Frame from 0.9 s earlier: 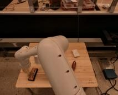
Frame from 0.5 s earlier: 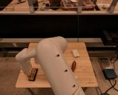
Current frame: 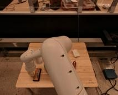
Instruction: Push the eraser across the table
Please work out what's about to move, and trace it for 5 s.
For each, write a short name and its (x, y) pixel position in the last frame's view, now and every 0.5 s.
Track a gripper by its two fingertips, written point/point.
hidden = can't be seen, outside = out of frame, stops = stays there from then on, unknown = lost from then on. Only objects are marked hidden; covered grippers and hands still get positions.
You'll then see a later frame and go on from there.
black eraser with orange label: (37, 74) (38, 75) (41, 74) (43, 74) (46, 74) (48, 74) (50, 73) (50, 73) (50, 73) (51, 72) (53, 69)
green bowl: (52, 66) (52, 66) (53, 65) (53, 65) (54, 65) (55, 64) (56, 64) (56, 64) (56, 64) (57, 62) (58, 60)
robot's right gripper: (31, 75)/(30, 75) (33, 75)/(32, 75) (39, 74)/(38, 74) (47, 76)/(47, 75) (49, 76)/(45, 75) (50, 77)/(46, 76) (51, 77)/(46, 76) (48, 76)/(46, 76) (48, 77)/(47, 77) (50, 76)/(49, 76) (52, 72)/(51, 72)

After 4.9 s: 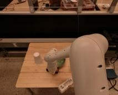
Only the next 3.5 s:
black eraser with orange label: (53, 69) (53, 68) (55, 66) (56, 65) (57, 64) (58, 62) (59, 60) (60, 57)
green bowl: (58, 61) (58, 59) (58, 57) (59, 56) (59, 55) (59, 53) (60, 51) (60, 48)
robot's right gripper: (51, 73)/(51, 73) (53, 71)/(52, 70) (54, 68)/(53, 68) (55, 68)/(55, 67) (57, 66)/(56, 66) (58, 64)/(57, 64) (59, 62)/(58, 62) (59, 59)/(59, 59)

